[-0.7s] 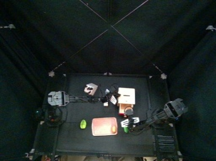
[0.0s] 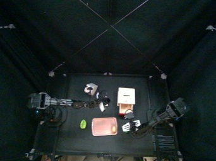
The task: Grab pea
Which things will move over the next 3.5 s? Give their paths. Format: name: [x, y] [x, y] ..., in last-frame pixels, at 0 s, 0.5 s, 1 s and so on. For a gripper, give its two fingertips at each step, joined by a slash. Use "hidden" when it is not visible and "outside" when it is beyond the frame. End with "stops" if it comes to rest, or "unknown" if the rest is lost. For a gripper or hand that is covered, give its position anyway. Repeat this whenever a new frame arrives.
left gripper: [110, 102]/[110, 100] [100, 106]/[100, 105] [97, 107]/[97, 106] [96, 107]/[96, 106] [95, 107]/[95, 106] stops
right gripper: [122, 127]/[133, 123] [122, 128]/[132, 125] [122, 129]/[131, 126] [122, 129]/[130, 126] [122, 128]/[129, 127] stops

